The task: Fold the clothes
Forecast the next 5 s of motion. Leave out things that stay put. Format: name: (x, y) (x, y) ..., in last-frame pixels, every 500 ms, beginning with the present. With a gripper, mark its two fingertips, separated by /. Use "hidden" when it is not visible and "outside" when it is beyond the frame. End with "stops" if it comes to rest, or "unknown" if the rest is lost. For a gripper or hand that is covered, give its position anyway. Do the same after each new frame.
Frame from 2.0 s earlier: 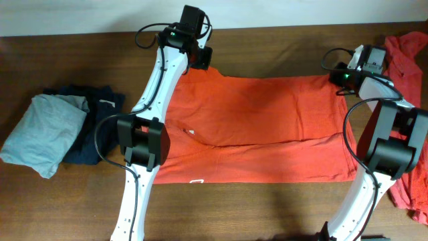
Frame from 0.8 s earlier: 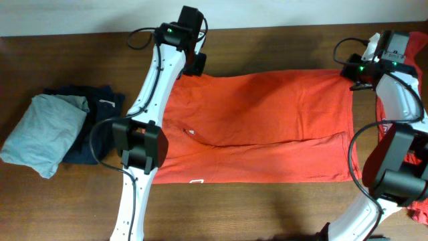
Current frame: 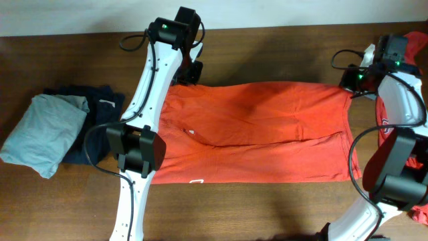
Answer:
robot's left gripper: (186, 83)/(186, 83) (190, 90)/(190, 90) (192, 94)/(192, 94) (190, 78)/(190, 78) (196, 67)/(196, 67) (192, 70)/(193, 71) (195, 80)/(195, 80) (205, 90)/(205, 90) (191, 106)/(191, 106) (196, 85)/(197, 85) (198, 94)/(198, 94)
robot's right gripper: (345, 84)/(345, 84) (352, 79)/(352, 79) (349, 93)/(349, 94) (350, 88)/(351, 89) (347, 88)/(348, 88) stops

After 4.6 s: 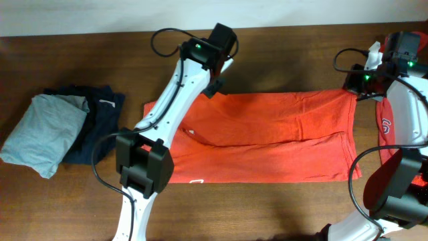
orange T-shirt: (252, 138) (252, 138) (252, 138) (251, 137) (251, 138) (253, 135) (251, 133) (248, 141) (246, 144) (243, 146) (242, 147)
robot's left gripper: (201, 84)/(201, 84) (196, 97)/(197, 97) (191, 79)/(191, 79) (175, 79)/(175, 79) (176, 98)/(176, 98) (188, 82)/(188, 82) (187, 74)/(187, 74) (192, 100)/(193, 100) (184, 119)/(184, 119) (183, 123)/(185, 124) (174, 118)/(185, 125)
robot's right gripper: (346, 85)/(347, 85) (346, 86)/(347, 86) (347, 86)/(347, 86) (349, 84)/(349, 84) (349, 85)/(350, 85) (361, 71)/(361, 71) (355, 76)/(355, 76) (350, 97)/(351, 97) (358, 114)/(359, 114) (359, 116)/(362, 117) (358, 115)/(367, 119)

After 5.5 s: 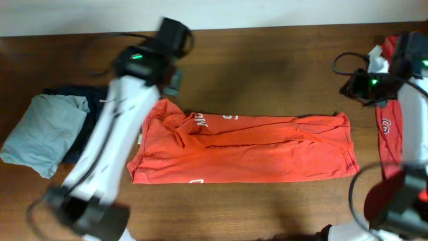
robot's left gripper: (142, 76)/(158, 80) (153, 106)/(170, 107) (173, 129)/(188, 131) (191, 145)/(191, 145) (189, 155)/(189, 155) (189, 117)/(208, 131) (185, 124)/(203, 131) (186, 127)/(186, 127) (184, 121)/(198, 127) (191, 130)/(191, 130) (179, 128)/(180, 129)
robot's right gripper: (341, 88)/(349, 92) (333, 90)/(344, 92) (321, 92)/(333, 93) stops

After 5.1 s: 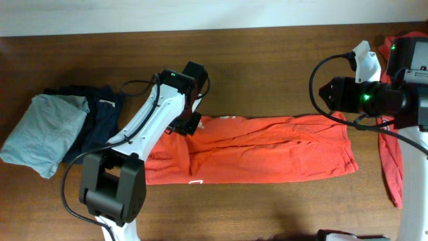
robot's left gripper: (175, 129)/(182, 132) (173, 124)/(190, 130) (178, 142)/(178, 142) (152, 149)/(152, 149) (145, 129)/(165, 130) (153, 109)/(166, 110) (171, 111)/(171, 111) (157, 110)/(157, 110) (157, 110)/(157, 110) (154, 109)/(164, 107) (163, 116)/(163, 116)
robot's right gripper: (319, 92)/(333, 93) (319, 91)/(333, 93) (319, 91)/(333, 93) (319, 91)/(333, 92) (324, 90)/(342, 93) (322, 88)/(337, 92) (340, 90)/(357, 97) (334, 104)/(350, 111) (326, 115)/(338, 119) (331, 117)/(332, 117) (333, 117)/(333, 117)

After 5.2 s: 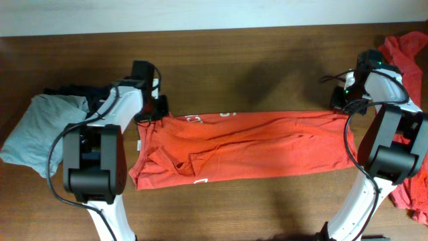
robot's left gripper: (160, 116)/(160, 116) (146, 111)/(146, 111) (144, 113)/(146, 112) (139, 102)/(152, 101) (166, 114)/(179, 118) (162, 118)/(177, 122) (161, 105)/(177, 109) (168, 114)/(182, 117) (169, 115)/(182, 118) (167, 118)/(180, 120) (146, 62)/(170, 66)
robot's right gripper: (336, 111)/(336, 112) (338, 105)/(339, 105) (340, 107)/(344, 109) (339, 98)/(352, 105) (334, 97)/(356, 110) (348, 109)/(365, 121) (332, 97)/(344, 104) (329, 95)/(341, 101) (343, 100)/(352, 105) (352, 111)/(365, 122) (343, 119)/(357, 131)

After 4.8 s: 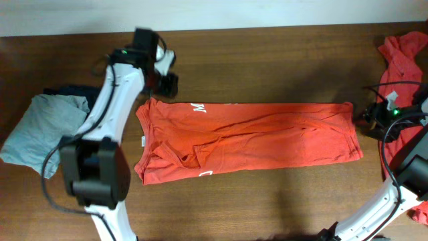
orange T-shirt: (242, 139) (242, 139) (242, 139) (247, 139) (249, 139) (249, 139) (249, 139) (249, 139) (256, 138) (269, 136) (288, 129)
robot's left gripper: (160, 89)/(177, 91) (128, 59)/(156, 63) (127, 63)/(155, 67) (118, 64)/(147, 68) (77, 68)/(115, 68) (77, 68)/(114, 68) (76, 69)/(114, 68) (77, 68)/(115, 68) (78, 69)/(116, 69) (78, 70)/(116, 69) (63, 70)/(112, 67)
robot's right gripper: (352, 121)/(365, 133) (336, 121)/(352, 131) (334, 124)/(344, 131) (350, 124)/(360, 137) (342, 124)/(352, 133) (341, 125)/(350, 133) (360, 121)/(374, 133) (346, 125)/(358, 136) (340, 131)/(344, 137) (357, 130)/(357, 130) (358, 92)/(358, 92)

